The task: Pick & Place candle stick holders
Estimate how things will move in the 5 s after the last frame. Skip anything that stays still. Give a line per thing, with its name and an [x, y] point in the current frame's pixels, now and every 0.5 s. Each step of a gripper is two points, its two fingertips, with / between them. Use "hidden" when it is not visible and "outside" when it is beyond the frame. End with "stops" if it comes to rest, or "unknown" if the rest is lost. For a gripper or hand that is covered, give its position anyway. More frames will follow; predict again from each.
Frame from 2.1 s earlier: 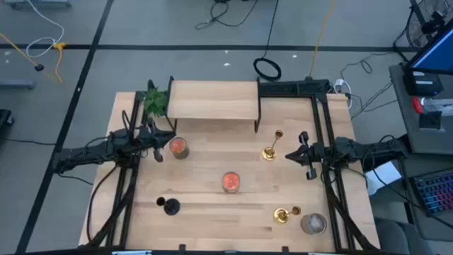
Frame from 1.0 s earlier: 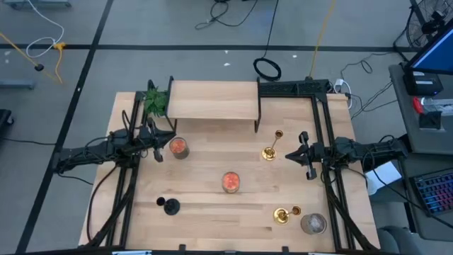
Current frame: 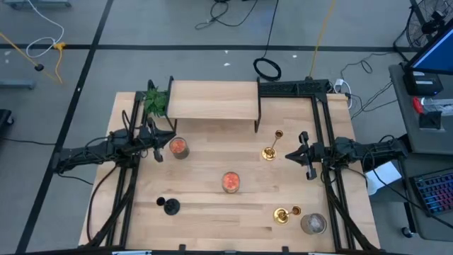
gold candlestick holder: [273, 146] [273, 146] [273, 146] [273, 146] [273, 146] [273, 146] [273, 146] [273, 146] [273, 146] [273, 146] [266, 137]
robot's left gripper: [175, 133]/[176, 134] [175, 133]/[176, 134] [175, 133]/[176, 134] [175, 133]/[176, 134] [175, 133]/[176, 134] [175, 133]/[176, 134] [174, 133]/[174, 137] [172, 129]/[172, 137] [168, 126]/[169, 135] stops
robot's right gripper: [285, 158]/[284, 158] [285, 158]/[284, 158] [285, 158]/[284, 158] [285, 158]/[284, 158] [285, 158]/[285, 158] [285, 155]/[285, 153] [282, 149]/[284, 139] [279, 147]/[282, 137] [274, 146]/[277, 136] [272, 143]/[274, 137] [273, 139]/[273, 138]

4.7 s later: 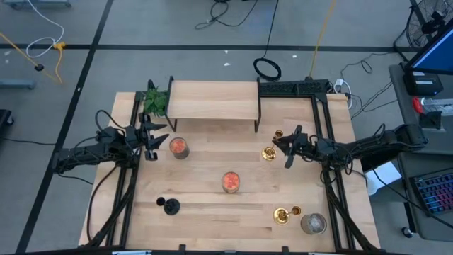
gold candlestick holder: [273, 146] [262, 132] [252, 118] [246, 103] [248, 87] [250, 71] stops
robot's right gripper: [273, 141]/[274, 139] [268, 142]/[268, 141] [250, 128]/[250, 128] [246, 78]/[246, 77] [249, 60]/[250, 59] [249, 59]/[250, 58] [248, 61]/[251, 58] [246, 68]/[251, 62] [260, 84]/[265, 77] [284, 137]/[286, 130] [291, 194]/[288, 187]

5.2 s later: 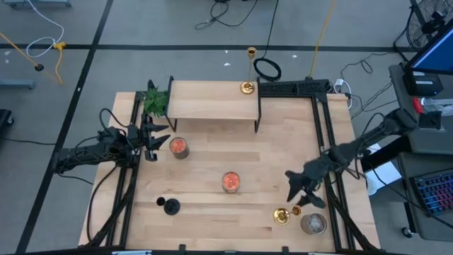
gold candlestick holder: [287, 215] [287, 215] [287, 215] [281, 211] [268, 200] [246, 154] [217, 115] [216, 97] [215, 79] [215, 72] [215, 72]
robot's right gripper: [294, 209]/[288, 202] [297, 215]/[289, 208] [294, 219]/[286, 211] [287, 213]/[285, 211] [271, 199]/[271, 198] [249, 148]/[249, 147] [217, 109]/[217, 108] [205, 75]/[206, 74] [214, 62]/[214, 61] stops

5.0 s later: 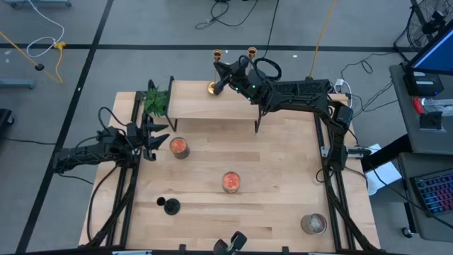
black candlestick holder: [168, 205] [168, 205] [168, 205] [168, 205] [168, 205] [168, 205] [168, 205] [168, 205] [168, 205] [187, 188] [193, 144]
robot's left gripper: [168, 126]/[169, 134] [168, 126]/[169, 134] [168, 126]/[169, 135] [168, 126]/[169, 135] [169, 135]/[169, 144] [174, 145]/[172, 154] [170, 168]/[166, 176] [166, 193]/[160, 199] [171, 202]/[168, 206] [182, 199]/[182, 200] [195, 144]/[195, 144]
robot's right gripper: [215, 62]/[215, 61] [214, 64]/[214, 63] [212, 65]/[214, 64] [210, 68]/[214, 64] [212, 91]/[214, 87] [222, 118]/[224, 113] [226, 121]/[228, 116] stops

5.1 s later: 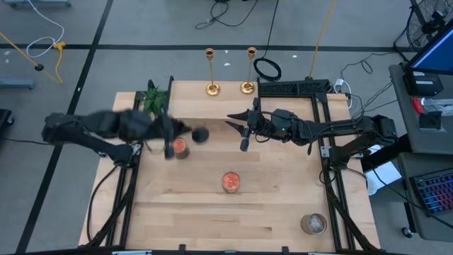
black candlestick holder: [193, 132] [182, 91] [178, 80] stops
robot's left gripper: [193, 128]/[193, 128] [182, 87]/[183, 87] [179, 76]/[180, 76] [178, 75]/[178, 75] [177, 76]/[181, 79] [173, 74]/[178, 78] [160, 87]/[165, 92] [157, 122]/[161, 127] [164, 136]/[169, 140] [168, 138]/[172, 142] [166, 142]/[170, 146]

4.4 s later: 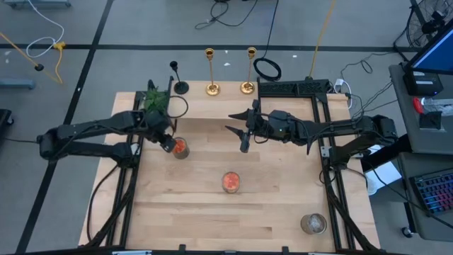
glass jar with orange candle: [179, 148] [178, 150] [177, 152] [183, 148] [194, 140] [185, 108] [181, 103] stops
robot's left gripper: [167, 138]/[171, 142] [166, 141]/[171, 145] [168, 142]/[171, 144] [178, 145]/[178, 145] [186, 129]/[186, 129] [176, 99]/[176, 99] [169, 93]/[169, 93] [172, 93]/[172, 93] [172, 92]/[173, 92] [172, 89]/[175, 91] [167, 87]/[170, 89]
robot's right gripper: [225, 126]/[228, 116] [226, 128]/[229, 118] [227, 130]/[230, 121] [227, 130]/[230, 121] [227, 130]/[230, 121] [227, 130]/[230, 121] [227, 130]/[230, 121] [227, 130]/[230, 121] [227, 130]/[230, 121] [227, 135]/[229, 126] [228, 161]/[229, 152]

